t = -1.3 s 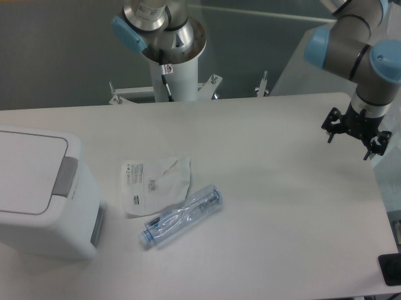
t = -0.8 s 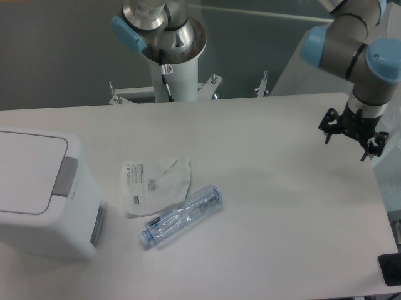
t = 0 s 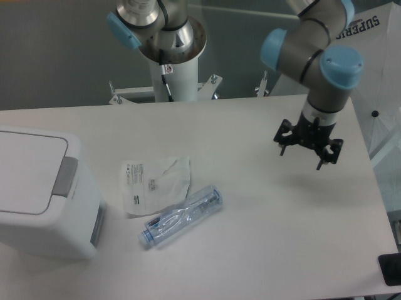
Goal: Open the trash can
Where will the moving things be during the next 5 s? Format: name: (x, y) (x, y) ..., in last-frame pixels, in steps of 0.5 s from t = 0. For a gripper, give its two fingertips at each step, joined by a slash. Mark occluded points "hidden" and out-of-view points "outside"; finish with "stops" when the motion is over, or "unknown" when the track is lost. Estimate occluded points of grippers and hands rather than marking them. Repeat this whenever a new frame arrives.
white trash can lid: (26, 171) (26, 171) (26, 171) (26, 171) (26, 171) (26, 171) (26, 171) (23, 168) (20, 164) hidden hidden
gripper: (317, 166)/(284, 153) (281, 180)/(245, 172) (238, 196)/(195, 190) (174, 199)/(128, 189) (133, 194)/(85, 181) (110, 193)/(63, 179) (110, 192)/(63, 178) (111, 192)/(64, 178) (112, 193)/(65, 180) (117, 193)/(69, 179) (158, 194)/(111, 184)

